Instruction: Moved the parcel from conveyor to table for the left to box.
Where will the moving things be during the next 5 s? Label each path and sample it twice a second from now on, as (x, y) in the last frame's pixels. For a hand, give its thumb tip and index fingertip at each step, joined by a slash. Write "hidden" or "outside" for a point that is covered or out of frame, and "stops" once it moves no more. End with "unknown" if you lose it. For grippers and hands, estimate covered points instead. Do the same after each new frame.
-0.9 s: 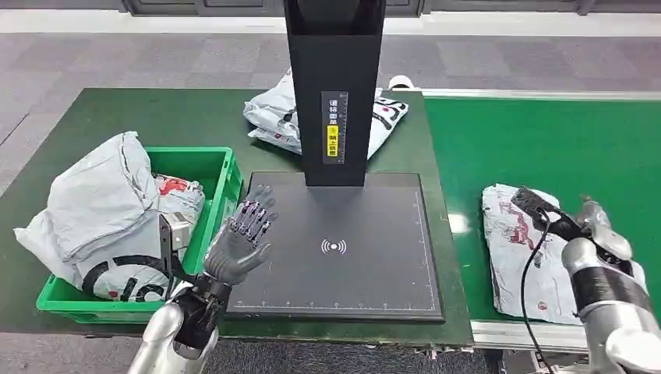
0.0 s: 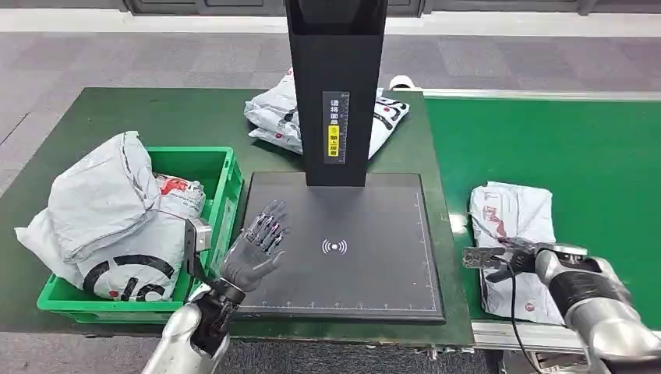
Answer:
white plastic parcel with red print: (516, 252) (515, 255) (512, 258) (503, 259) (490, 247) (470, 213) (435, 186) (346, 189) (301, 205) (296, 220) (293, 232)
left robot hand: (283, 253)/(287, 229) (283, 255)/(286, 233) (282, 258)/(284, 238) (277, 263)/(279, 242) (274, 267)/(275, 245) (271, 267)/(274, 245) (269, 265)/(273, 242) (270, 258)/(271, 231) (268, 257)/(256, 226) (260, 258)/(242, 227) (252, 257)/(231, 228)
right robot hand: (496, 271)/(500, 240) (498, 267)/(503, 242) (499, 262)/(505, 242) (496, 250)/(502, 230) (488, 231)/(496, 211) (475, 201)/(485, 180) (446, 179)/(456, 156) (360, 187)/(364, 158) (312, 207)/(314, 173) (339, 233)/(348, 178) (366, 255)/(384, 181)

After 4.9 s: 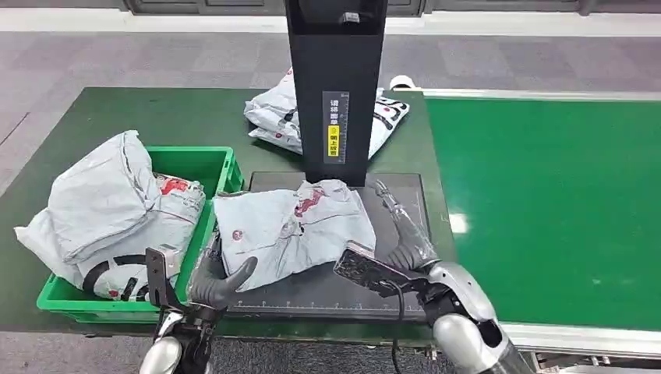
white plastic parcel with red print: (292, 231) (296, 236) (290, 231) (216, 184) (143, 137) (50, 147) (103, 187) (176, 210) (180, 211) (156, 208) (146, 212)
left robot hand: (253, 259)/(231, 227) (250, 246)/(229, 230) (242, 222)/(228, 209) (158, 182)/(138, 170) (74, 142)/(48, 132) (12, 174)/(12, 122) (85, 196)/(64, 196) (176, 219)/(158, 214) (199, 231)/(180, 224) (116, 257)/(78, 208) (89, 251)/(54, 208)
right robot hand: (360, 254)/(375, 182) (388, 257)/(422, 179) (438, 262)/(474, 185) (446, 264)/(485, 193) (454, 267)/(497, 201) (458, 271)/(500, 209) (456, 270)/(500, 207) (462, 263)/(504, 201) (458, 262)/(501, 200) (453, 249)/(497, 187) (455, 250)/(499, 189)

